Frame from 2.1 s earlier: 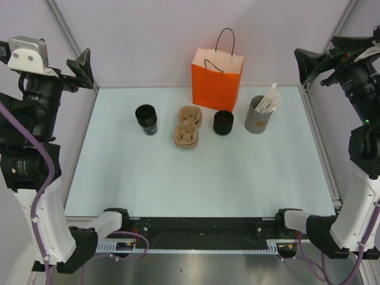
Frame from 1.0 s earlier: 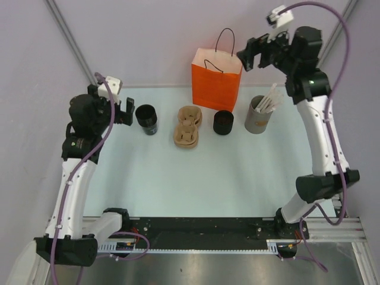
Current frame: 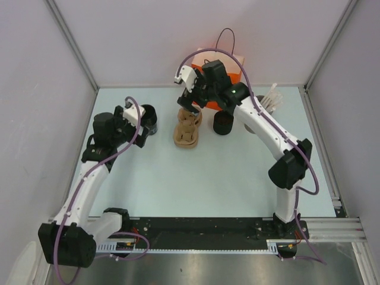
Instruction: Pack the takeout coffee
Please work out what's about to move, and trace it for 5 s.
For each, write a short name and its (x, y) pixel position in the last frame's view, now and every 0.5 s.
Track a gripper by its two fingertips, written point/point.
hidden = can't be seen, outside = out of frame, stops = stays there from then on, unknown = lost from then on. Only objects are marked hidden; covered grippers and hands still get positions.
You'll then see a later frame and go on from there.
brown pulp cup carrier: (188, 125) (188, 125) (188, 125) (188, 125) (185, 122) (180, 119) (179, 119) (178, 117) (181, 107) (223, 133) (279, 144)
brown pulp carrier stack: (188, 128) (188, 128) (188, 128) (188, 127) (185, 125) (180, 123) stops
robot's left gripper: (131, 119)/(149, 132) (129, 130)/(147, 141) (128, 130)/(146, 142) (128, 131)/(147, 142) (128, 131)/(146, 142) (128, 132)/(146, 143) (128, 132)/(146, 143) (128, 132)/(146, 143) (127, 132)/(146, 142) (123, 96)/(144, 108) (154, 65)/(172, 80)
robot's right gripper: (185, 108)/(194, 89) (186, 125)/(191, 108) (187, 130)/(191, 115) (187, 127)/(189, 120) (186, 123)/(187, 119) (179, 120)/(180, 117) (177, 120)/(180, 116) (178, 119)/(179, 116) (178, 102)/(179, 99) (227, 134)/(228, 130) (280, 146)/(283, 144)

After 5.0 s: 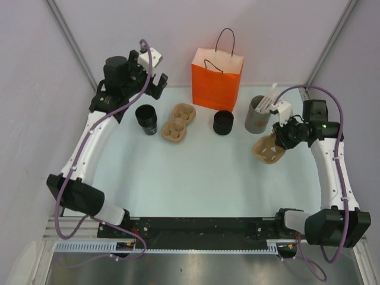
orange paper bag: (217, 80) (217, 80) (217, 80) (217, 80) (217, 81) (218, 79) (217, 77) (215, 76) (209, 74) (204, 101) (209, 131)
brown pulp cup carrier: (278, 142) (284, 155) (284, 153) (282, 160) stops
robot's left gripper: (148, 68)/(167, 83) (188, 52)/(203, 69) (198, 55)/(212, 72) (210, 58)/(217, 70) (214, 57)/(214, 57) (215, 49)/(215, 49) (214, 36)/(214, 36) (212, 29)/(212, 29) (200, 12)/(200, 12) (196, 47)/(196, 47) (205, 91)/(205, 91)
robot's right gripper: (276, 143)/(279, 141) (284, 154)/(287, 152) (282, 153)/(288, 152) (279, 154)/(290, 151) (278, 153)/(291, 149) (280, 152)/(294, 148) (280, 152)/(294, 148) (281, 151)/(296, 147) (281, 150)/(296, 146) (282, 148)/(298, 143) (281, 147)/(297, 143)

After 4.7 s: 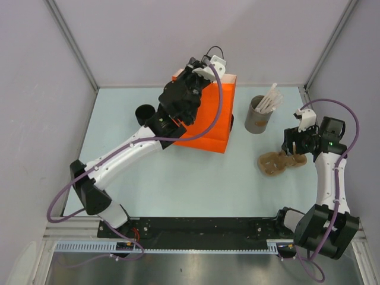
orange paper bag: (202, 111) (212, 142) (211, 141) (212, 141) (209, 146) (197, 154) (187, 161) (216, 153) (225, 153) (217, 153) (206, 153)
robot's left gripper: (194, 58)/(194, 58) (206, 96)/(206, 96) (202, 98)/(204, 99) (193, 112)/(205, 121) (190, 109)/(208, 129) (162, 87)/(185, 105) (171, 97)/(191, 117) (175, 93)/(196, 111) (178, 110)/(196, 127) (177, 112)/(195, 130) (172, 117)/(190, 134)
robot's right gripper: (283, 146)/(298, 142) (281, 147)/(297, 143) (280, 147)/(296, 143) (278, 150)/(293, 145) (276, 156)/(292, 151) (275, 159)/(290, 154) (275, 161)/(289, 157) (275, 162)/(288, 158) (274, 163)/(287, 159) (260, 157)/(273, 149) (240, 146)/(251, 135)

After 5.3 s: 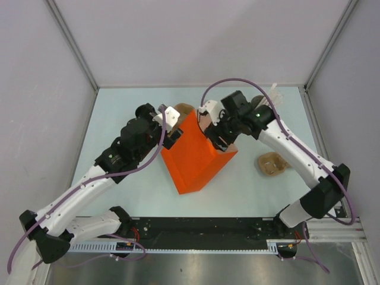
orange paper bag: (197, 153) (190, 153) (187, 154) (184, 155) (181, 156) (176, 158) (176, 158) (177, 158) (180, 157) (191, 154) (203, 151)
robot's left gripper: (157, 113)/(176, 129) (152, 116)/(171, 132) (145, 117)/(164, 133) (142, 117)/(162, 132) (129, 110)/(152, 125) (128, 110)/(150, 125) (128, 111)/(151, 126) (127, 114)/(149, 130) (125, 119)/(144, 138) (130, 125)/(146, 145) (143, 108)/(161, 125)
robot's right gripper: (215, 147)/(223, 135) (203, 143)/(209, 128) (218, 110)/(230, 97) (218, 117)/(227, 108) (210, 117)/(217, 110) (197, 121)/(200, 115) (193, 132)/(196, 127) (195, 129)/(196, 129) (200, 125)/(200, 125) (209, 121)/(209, 120) (224, 125)/(225, 125)

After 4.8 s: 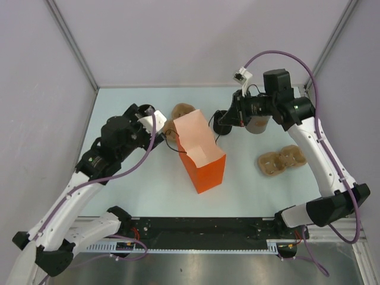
orange paper bag: (200, 151) (206, 151) (213, 151) (221, 151) (230, 151) (233, 151) stops
robot's left gripper: (138, 114)/(156, 131) (146, 103)/(165, 119) (147, 103)/(166, 119) (151, 96)/(171, 114) (165, 104)/(182, 122) (171, 104)/(187, 123) (167, 102)/(184, 120) (163, 105)/(180, 122) stops
robot's right gripper: (220, 122)/(220, 122) (233, 127)/(233, 127) (241, 131)/(241, 131) (241, 140)/(257, 124) (248, 139)/(266, 127) (271, 139)/(290, 129) (286, 151)/(302, 148) (273, 158)/(289, 152) (277, 158)/(291, 153) (276, 164)/(287, 160) (278, 162)/(283, 160)

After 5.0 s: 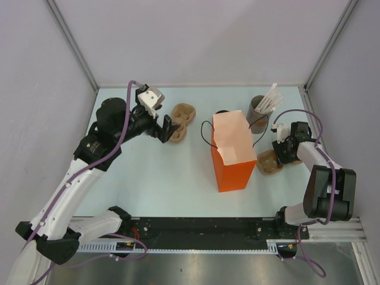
orange paper bag: (233, 151) (233, 151) (233, 151) (233, 151) (233, 151) (229, 151) (226, 151) stops
brown pulp cup carrier: (281, 159) (302, 137) (329, 110) (317, 99) (287, 100) (243, 113) (230, 122) (227, 133) (227, 141) stops
robot's left gripper: (162, 106)/(180, 123) (168, 106)/(184, 124) (185, 105)/(197, 121) (200, 114)/(210, 128) (206, 121)/(210, 128) (205, 117)/(206, 119) (209, 108)/(210, 110) (202, 106)/(210, 117) (200, 120)/(202, 123) (199, 120)/(200, 120) (196, 118)/(196, 118)
robot's right gripper: (278, 162)/(283, 160) (297, 146)/(301, 144) (327, 111)/(335, 110) (329, 85)/(339, 81) (293, 99)/(299, 94) (237, 117)/(240, 111) (232, 118)/(235, 112) (230, 133)/(231, 129) (227, 141)/(228, 137) (228, 146)/(229, 142) (229, 148)/(230, 144)

